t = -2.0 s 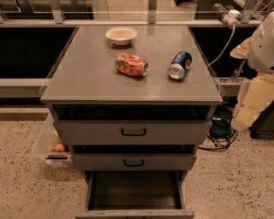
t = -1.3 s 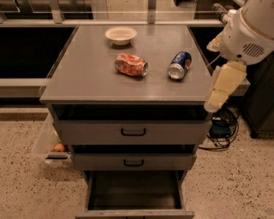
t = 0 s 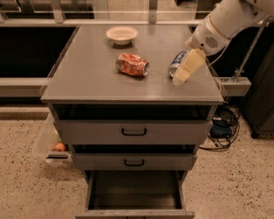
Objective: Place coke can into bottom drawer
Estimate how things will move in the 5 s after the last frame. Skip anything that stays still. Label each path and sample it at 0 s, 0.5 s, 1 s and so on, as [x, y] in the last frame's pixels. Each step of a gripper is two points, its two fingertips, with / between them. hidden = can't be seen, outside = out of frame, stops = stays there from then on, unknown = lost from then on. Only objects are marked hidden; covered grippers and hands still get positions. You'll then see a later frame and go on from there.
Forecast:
red coke can: [132, 65] [132, 65] [132, 65] [132, 65] [132, 65] [132, 65] [131, 65] [129, 62] [129, 62] [134, 63] [141, 60]
robot gripper: [176, 83]/[187, 44] [172, 73]/[185, 36] [163, 70]/[177, 36] [152, 70]/[166, 40] [140, 71]/[153, 44] [133, 74]/[145, 48] [129, 76]/[140, 53] [129, 73]/[136, 58] [130, 71]/[135, 58] [135, 72]/[140, 58] [143, 71]/[148, 56]

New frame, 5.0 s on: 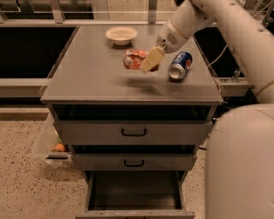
red coke can: [141, 60] [156, 70] [162, 81] [163, 93] [168, 114] [177, 136] [183, 152] [183, 153] [185, 167] [185, 184] [180, 189]
robot gripper: [143, 71]/[148, 56] [156, 81]/[161, 64] [161, 93]/[167, 75] [163, 105]/[168, 86] [166, 125]/[172, 106] [172, 148]/[178, 128] [177, 164]/[182, 145] [177, 165]/[182, 146] [179, 177]/[183, 161] [178, 193]/[181, 180] [173, 197]/[176, 185]

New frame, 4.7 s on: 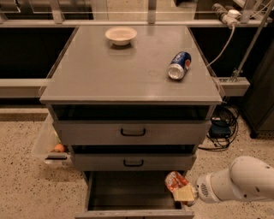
red coke can: [181, 189] [180, 189] [174, 189] [165, 188] [157, 187] [158, 189] [158, 191] [159, 193] [160, 194] stops
robot gripper: [174, 197]/[177, 185] [173, 197]/[176, 185] [168, 196]/[171, 185] [160, 195]/[163, 184] [153, 193]/[156, 184] [153, 195]/[157, 186] [154, 196]/[158, 188] [155, 197]/[158, 189] stops

